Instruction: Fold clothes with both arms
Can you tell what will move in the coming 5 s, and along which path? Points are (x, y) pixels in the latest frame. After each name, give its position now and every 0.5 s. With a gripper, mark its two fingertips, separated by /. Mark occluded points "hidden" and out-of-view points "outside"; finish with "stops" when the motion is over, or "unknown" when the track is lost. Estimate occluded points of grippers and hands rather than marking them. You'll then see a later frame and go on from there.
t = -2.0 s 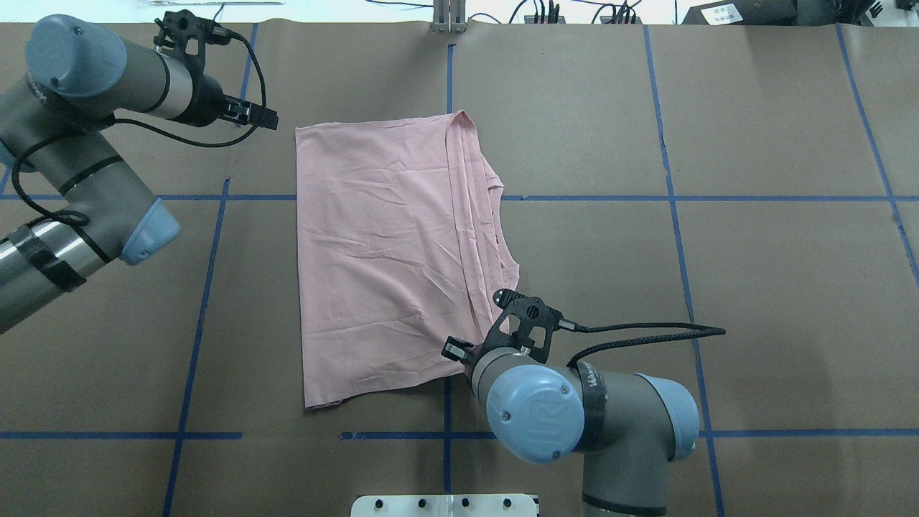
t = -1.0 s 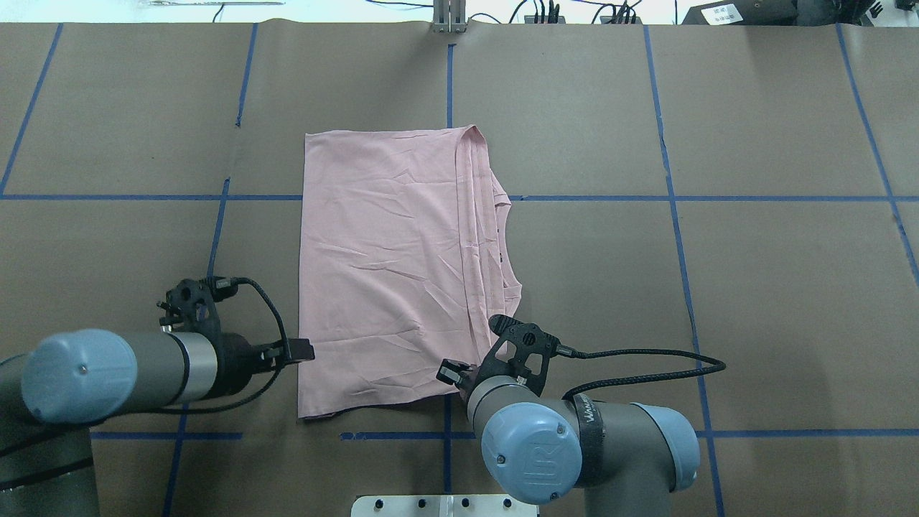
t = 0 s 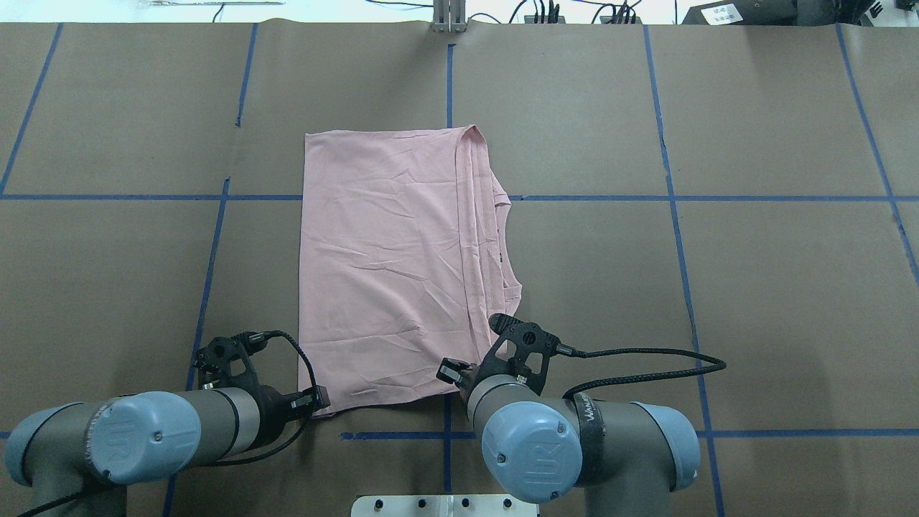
pink shirt: (399, 269) (399, 269) (400, 269) (406, 273) (415, 321) (416, 332) (416, 323) (416, 311) (416, 298) stops
robot's left gripper: (296, 409)/(325, 399) (299, 414)/(325, 405) (310, 411)/(315, 409) (316, 410)/(317, 410) (303, 443)/(304, 443) (313, 438)/(315, 437) (321, 373)/(323, 373) (317, 319)/(318, 319) (295, 229)/(298, 229) (245, 159)/(293, 167) (244, 158)/(297, 167)
robot's right gripper: (471, 371)/(472, 371) (472, 370)/(473, 371) (473, 371)/(474, 371) (481, 371)/(482, 371) (511, 400)/(512, 400) (520, 411)/(521, 411) (508, 348)/(509, 348) (491, 298)/(492, 299) (475, 232)/(477, 232) (468, 166)/(506, 173) (474, 152)/(524, 159)

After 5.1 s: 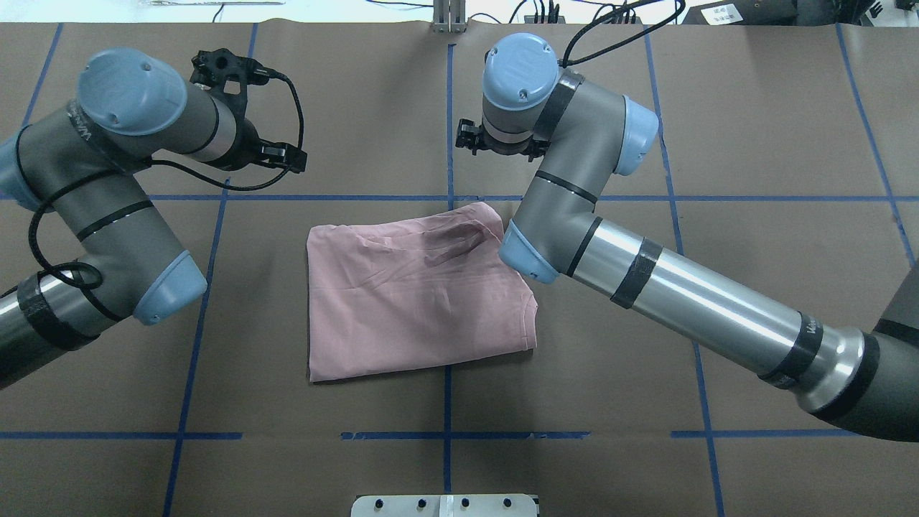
robot's left gripper: (244, 156)/(297, 166) (177, 153)/(230, 172) outside/(23, 137) outside outside outside outside outside outside outside outside
robot's right gripper: (476, 150)/(527, 157) (556, 136)/(611, 133) (762, 118)/(817, 103) outside outside outside outside outside stops

